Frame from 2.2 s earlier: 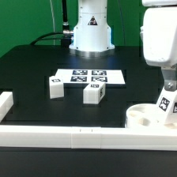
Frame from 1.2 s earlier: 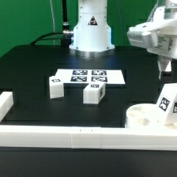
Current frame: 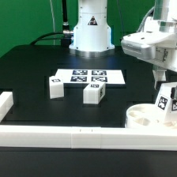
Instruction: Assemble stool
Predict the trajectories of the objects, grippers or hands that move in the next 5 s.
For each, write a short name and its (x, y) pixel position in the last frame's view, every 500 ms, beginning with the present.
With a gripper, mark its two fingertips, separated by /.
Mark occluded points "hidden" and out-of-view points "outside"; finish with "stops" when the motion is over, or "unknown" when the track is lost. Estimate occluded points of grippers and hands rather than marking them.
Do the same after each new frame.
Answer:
gripper: (175, 97)/(163, 91) (170, 97)/(164, 91) (164, 96)/(166, 90) (162, 96)/(170, 91) (160, 96)/(174, 92) (161, 95)/outside (163, 94)/outside (164, 94)/outside (166, 93)/outside (169, 92)/outside (174, 92)/outside

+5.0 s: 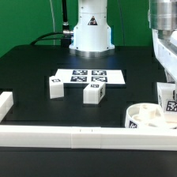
gripper: (174, 92)/outside (175, 92)/outside outside outside (173, 78)/outside (167, 78)/outside (163, 80)/outside (162, 81)/outside (165, 83)/outside (165, 86)/(170, 74) (165, 88)/(170, 77)

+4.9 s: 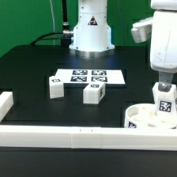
white stool leg: (165, 105) (165, 105) (165, 105) (166, 105) (165, 106) (165, 106) (166, 107) (166, 107) (167, 107) (168, 107) (169, 108)
gripper: (166, 88)/(170, 76) (162, 93)/(168, 81) (160, 99)/(165, 88) (160, 96)/(164, 90) (157, 95)/(168, 91) (156, 94)/(172, 92) (156, 93)/(175, 93) (160, 92)/outside (165, 92)/outside (169, 91)/outside (175, 92)/outside

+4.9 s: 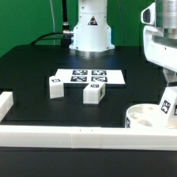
gripper: (175, 92)/outside (175, 90)/outside (174, 81)/outside (170, 82)/outside (166, 84)/outside (165, 86)/outside (168, 91)/outside (170, 92)/outside outside/(175, 85) outside/(173, 86) outside/(171, 91)

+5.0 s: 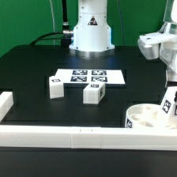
white stool leg: (170, 108) (170, 108) (169, 108) (167, 108) (165, 109) (163, 108) (162, 108) stops
round white stool seat: (152, 120) (152, 120) (152, 118) (152, 118) (151, 115) (150, 115) stops
gripper: outside/(171, 91) outside/(172, 93) (168, 98)/(174, 92) (163, 97)/(175, 93) (159, 96)/(175, 95) (152, 95)/outside (143, 86)/outside (118, 69)/(155, 71) (117, 69)/(154, 71) (75, 69)/(108, 73) (76, 70)/(109, 74)

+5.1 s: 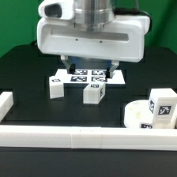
gripper: (75, 71)/(107, 75) (78, 79)/(108, 81) (69, 83)/(97, 84) (71, 82)/(99, 82) (74, 82)/(100, 81) (72, 85)/(99, 85) (71, 90)/(97, 92) (76, 92)/(102, 93) (79, 95)/(105, 97) (84, 97)/(99, 98) (85, 97)/(98, 98)

